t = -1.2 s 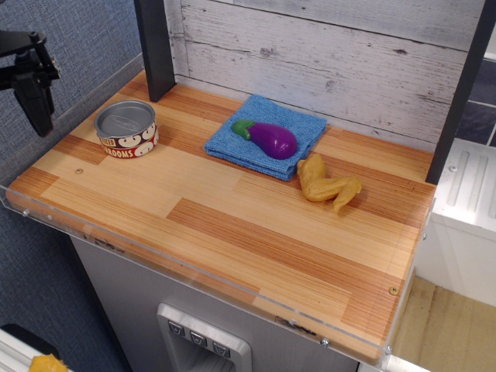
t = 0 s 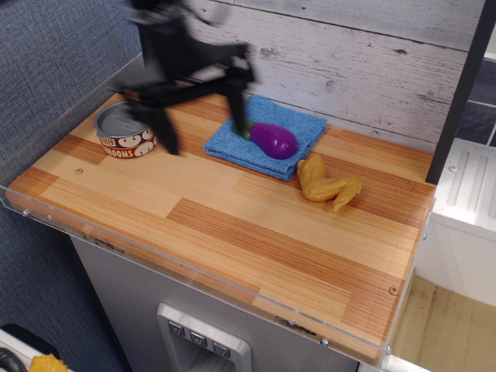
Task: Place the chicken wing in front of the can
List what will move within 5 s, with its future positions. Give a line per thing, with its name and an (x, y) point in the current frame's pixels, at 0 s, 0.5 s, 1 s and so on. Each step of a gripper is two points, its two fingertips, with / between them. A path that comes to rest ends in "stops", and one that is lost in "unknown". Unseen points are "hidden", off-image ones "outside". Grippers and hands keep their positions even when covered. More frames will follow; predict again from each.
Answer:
yellow toy chicken wing: (327, 184) (327, 184) (327, 184) (327, 184) (329, 185) (334, 188) (332, 192) (318, 190) (251, 164) (168, 168) (133, 188)
black robot gripper: (174, 153)/(242, 131) (239, 160)/(301, 144) (277, 164)/(332, 150) (292, 169)/(345, 157) (295, 179)/(345, 167) (296, 191)/(342, 179) (299, 196)/(335, 185) (284, 195)/(319, 182) (217, 174)/(253, 157) (135, 184)/(170, 160) (102, 203)/(135, 180)

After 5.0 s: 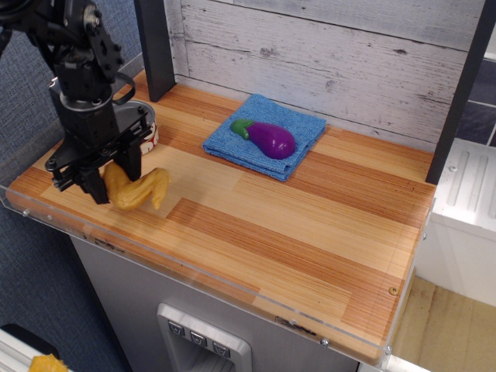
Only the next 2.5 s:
yellow toy chicken wing: (133, 188) (114, 196) (103, 200) (99, 200) stops
black robot gripper: (102, 203)/(135, 180) (83, 211)/(115, 189) (72, 214)/(108, 188) (64, 204)/(107, 174) (56, 191)/(104, 159) (66, 174)/(123, 149)

